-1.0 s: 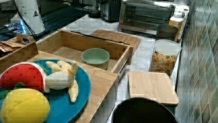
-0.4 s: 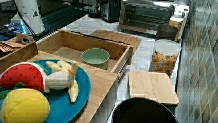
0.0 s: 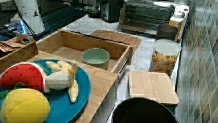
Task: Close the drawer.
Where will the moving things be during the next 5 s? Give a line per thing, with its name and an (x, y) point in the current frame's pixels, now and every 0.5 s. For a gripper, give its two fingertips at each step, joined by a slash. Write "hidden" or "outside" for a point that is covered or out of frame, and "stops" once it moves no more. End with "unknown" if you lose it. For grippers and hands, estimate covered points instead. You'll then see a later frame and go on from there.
wooden drawer with black handle: (84, 55) (84, 55) (84, 55) (84, 55) (84, 55) (83, 57) (81, 58) (74, 65) (62, 76) (53, 85) (53, 85)
black robot gripper: outside outside outside (108, 31)/(109, 30) (109, 39)/(110, 38) (106, 43)/(108, 42) (102, 45)/(104, 44) (95, 51)/(97, 50) (87, 60)/(88, 59) (80, 67)/(82, 66) (81, 67)/(82, 66)

